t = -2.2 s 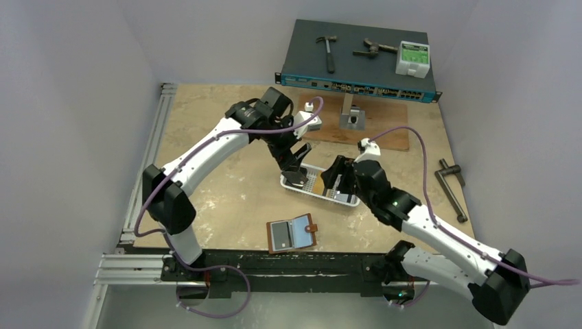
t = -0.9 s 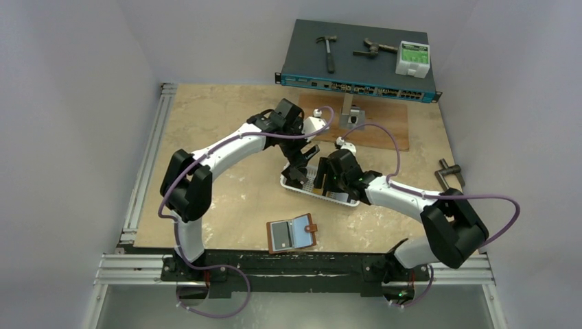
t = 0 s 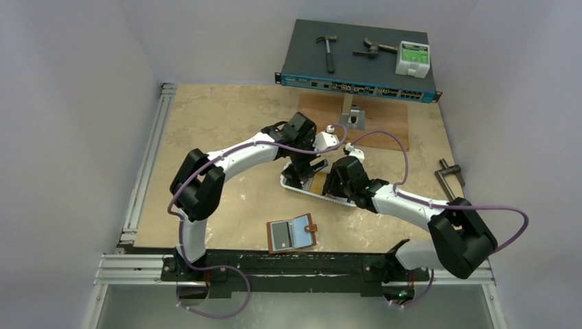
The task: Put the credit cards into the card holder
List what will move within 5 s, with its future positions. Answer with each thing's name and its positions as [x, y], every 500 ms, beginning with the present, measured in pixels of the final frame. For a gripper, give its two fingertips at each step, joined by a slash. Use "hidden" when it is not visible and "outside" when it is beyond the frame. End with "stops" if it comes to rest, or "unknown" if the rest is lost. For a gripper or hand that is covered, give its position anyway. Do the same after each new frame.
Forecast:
gold credit card with black stripe: [319, 185] [319, 185] [319, 185] [320, 185] [322, 184] [322, 180] [316, 169] [307, 157] [303, 154] [304, 152] [302, 149]
robot's left gripper: [306, 156]/[313, 176] [309, 168]/[316, 180] [308, 168]/[315, 181] [307, 169]/[314, 181] [307, 169]/[313, 181] [298, 161]/[306, 172] [289, 153]/[297, 156] [296, 156]/[297, 156] [294, 156]/[293, 157] [290, 160]/[288, 162] [292, 152]/[291, 153]
robot's right gripper: [326, 185]/[333, 187] [325, 181]/[337, 184] [320, 183]/[332, 186] [325, 185]/[334, 187] [332, 182]/[333, 182] [332, 177]/[333, 177] [328, 163]/[328, 163] [313, 157]/[313, 156] [312, 152]/[312, 152] stops

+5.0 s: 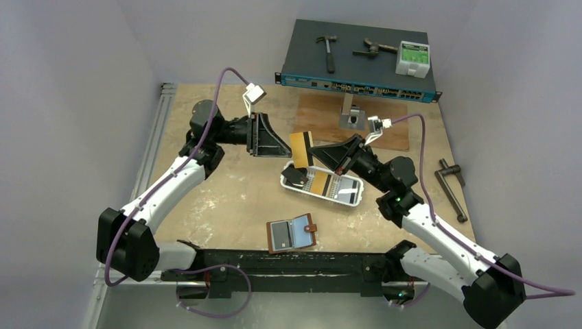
gold credit card with black stripe: [302, 149] [297, 150] [293, 153] [291, 155] [290, 159] [297, 179] [305, 225] [316, 227] [316, 241] [320, 248] [321, 250]
robot's left gripper: [292, 151]/[291, 153] [293, 149]/[292, 149] [292, 151]/[292, 151] [290, 152]/[290, 152] [288, 153]/[288, 154] [268, 161]/[275, 175] [240, 185]/[247, 202] [235, 188]/[243, 204] [242, 190]/[248, 205] stops
robot's right gripper: [310, 148]/[310, 148] [304, 148]/[304, 148] [300, 154]/[301, 153] [293, 157]/[293, 157] [289, 159]/[289, 159] [301, 180]/[302, 179] [307, 228]/[307, 227] [319, 225]/[320, 225] [318, 242]/[319, 242] [321, 248]/[322, 248] [322, 250]/[323, 250]

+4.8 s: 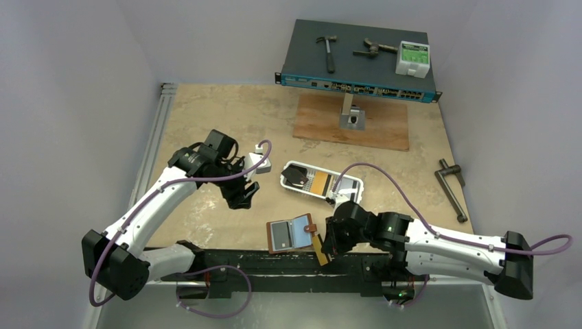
gold credit card with black stripe: [321, 250] [321, 250] [321, 250] [321, 251] [320, 250] [317, 249] [307, 247] [298, 242] [302, 237] [307, 232] [310, 229]
robot's left gripper: [245, 191]/[250, 206] [245, 191]/[251, 206] [245, 192]/[251, 207] [245, 192]/[251, 207] [245, 192]/[251, 207] [245, 192]/[251, 207] [245, 192]/[250, 208] [245, 193]/[250, 209] [257, 201]/[267, 210] [266, 216]/[277, 222] [276, 228]/[286, 232]
robot's right gripper: [322, 250]/[323, 249] [322, 250]/[323, 250] [318, 250]/[319, 250] [322, 250]/[323, 250] [321, 250]/[322, 250] [320, 249]/[321, 249] [308, 248]/[309, 248] [296, 243]/[297, 243] [303, 224]/[304, 224] [314, 230]/[315, 230] [312, 230]/[313, 230]

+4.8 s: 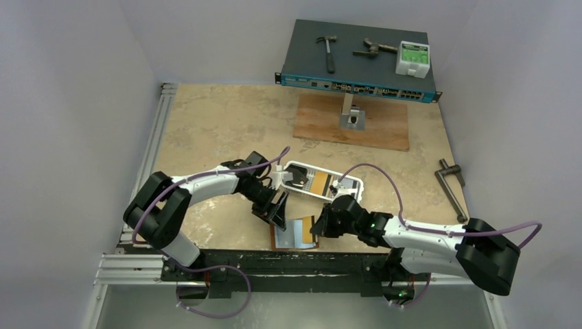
gold credit card with black stripe: [309, 229] [310, 229] [316, 210] [325, 173] [323, 169] [314, 183] [310, 196] [310, 208] [309, 214] stops
brown card holder with blue sleeves: [295, 234] [295, 234] [296, 213] [296, 171] [294, 156] [291, 157] [288, 168] [287, 189] [288, 197] stops
robot's left gripper: [274, 224]/[285, 229] [280, 230]/[283, 231] [286, 212]/[287, 212] [286, 160]/[286, 162] [281, 179]/[281, 181] [277, 164]/[278, 165] [275, 183]/[277, 184] [274, 200]/[275, 201] [280, 199]/[283, 205] stops
robot's right gripper: [312, 230]/[313, 230] [312, 230]/[312, 230] [311, 220]/[312, 220] [320, 175]/[321, 174] [325, 163]/[326, 162] [319, 198]/[320, 197] [311, 189]/[312, 188] [311, 208]/[311, 208] [310, 218]/[311, 218] stops

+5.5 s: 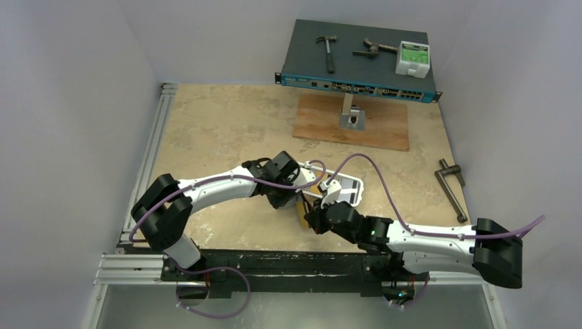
gold credit card with black stripe: [304, 213] [308, 205] [313, 193] [312, 185] stops
brown card holder with blue sleeves: [291, 197] [294, 193] [299, 186] [298, 192] stops
robot's right gripper: [305, 216]/[306, 215] [308, 205]/[309, 205] [314, 193]/[315, 192] [310, 182]/[310, 181] [305, 183]/[306, 182] [306, 188]/[306, 187] [312, 190]/[312, 189] [308, 189]/[308, 188] [307, 190]/[307, 189] [305, 193]/[305, 192] [303, 199]/[304, 198]

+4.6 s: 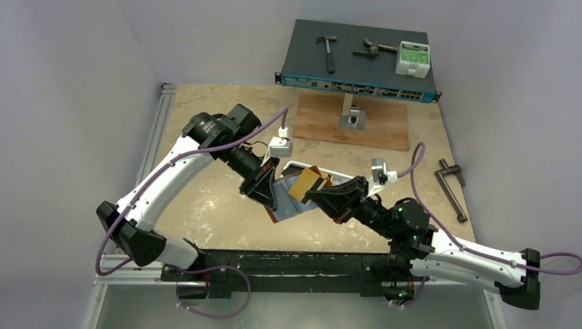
gold credit card with black stripe: [306, 186] [309, 187] [312, 187] [311, 188] [310, 188] [311, 191] [311, 194] [312, 196] stops
robot's right gripper: [305, 193]/[305, 192] [303, 200]/[303, 199] [311, 193]/[311, 192] [310, 194]/[310, 193] [308, 194]/[309, 193] [310, 197]/[310, 196] [311, 202]/[311, 201] [310, 205]/[310, 204] stops

